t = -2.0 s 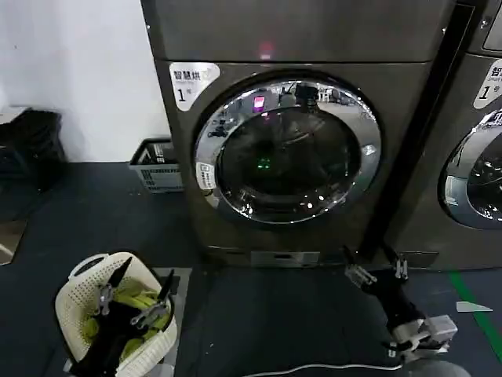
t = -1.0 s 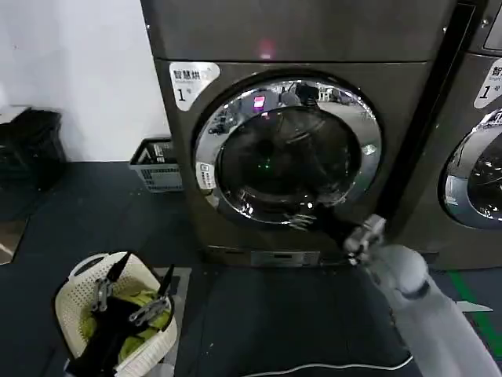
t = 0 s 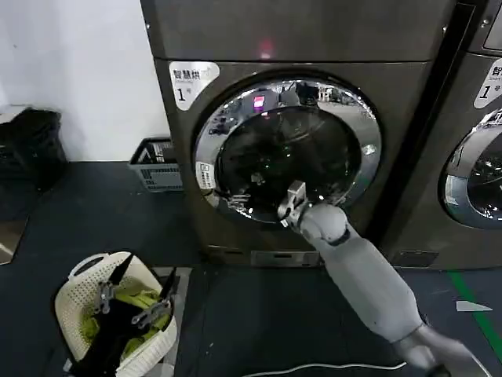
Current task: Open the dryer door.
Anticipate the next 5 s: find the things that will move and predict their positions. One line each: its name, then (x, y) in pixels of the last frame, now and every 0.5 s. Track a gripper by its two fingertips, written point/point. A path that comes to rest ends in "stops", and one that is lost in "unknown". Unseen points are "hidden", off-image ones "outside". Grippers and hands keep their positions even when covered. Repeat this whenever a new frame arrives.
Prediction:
round glass dryer door with chrome rim: (288, 152) (288, 152) (287, 152) (287, 152) (286, 160) (287, 167) (288, 175) (292, 183) (300, 192) (308, 200) (309, 201)
robot's left gripper: (135, 253)/(174, 265) (132, 253)/(171, 264) (132, 252)/(171, 264) (136, 252)/(175, 265) (136, 249)/(173, 261) (119, 240)/(154, 248) (108, 224)/(142, 233) (106, 210)/(137, 221) (120, 202)/(145, 212) (166, 206)/(184, 222) (221, 207)/(233, 226)
robot's right gripper: (210, 185)/(228, 167) (196, 186)/(213, 168) (195, 186)/(212, 169) (193, 195)/(208, 176) (197, 218)/(208, 196) (207, 238)/(213, 211) (220, 251)/(223, 222) (238, 270)/(235, 237) (265, 296)/(255, 260) (288, 305)/(278, 267) (318, 291)/(312, 255)

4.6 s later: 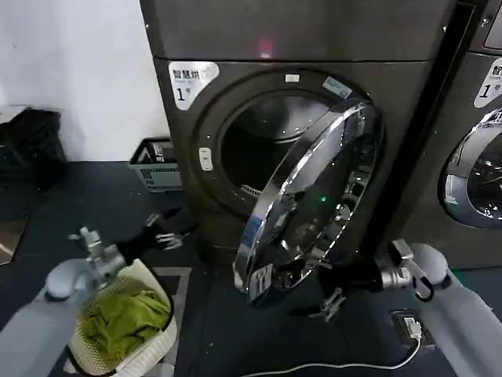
round glass dryer door with chrome rim: (308, 200) (310, 201) (325, 211) (380, 231) (428, 237) (454, 229) (467, 221) (471, 217) stops
robot's left gripper: (178, 205)/(194, 221) (232, 210)/(243, 231) (273, 226)/(280, 251) (316, 249)/(323, 280) (356, 247)/(369, 280) (414, 250)/(431, 286) (455, 245)/(480, 282) (441, 216)/(466, 249) (465, 214)/(494, 252) (387, 214)/(408, 251) (301, 228)/(313, 264)
robot's right gripper: (293, 308)/(282, 269) (329, 284)/(324, 249) (406, 252)/(416, 227) outside outside outside outside outside outside outside outside

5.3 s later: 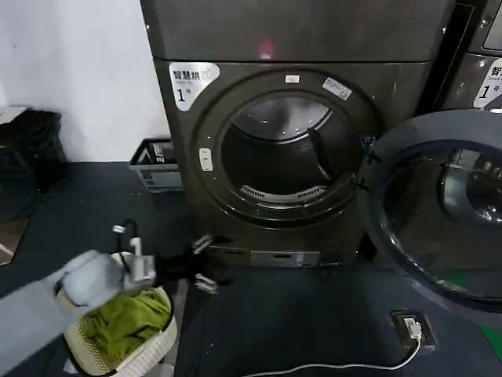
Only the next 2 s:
robot's left gripper: (252, 240)/(258, 276) (182, 245)/(185, 277) (122, 267)/(118, 299) (93, 268)/(86, 300) (90, 268)/(83, 300)

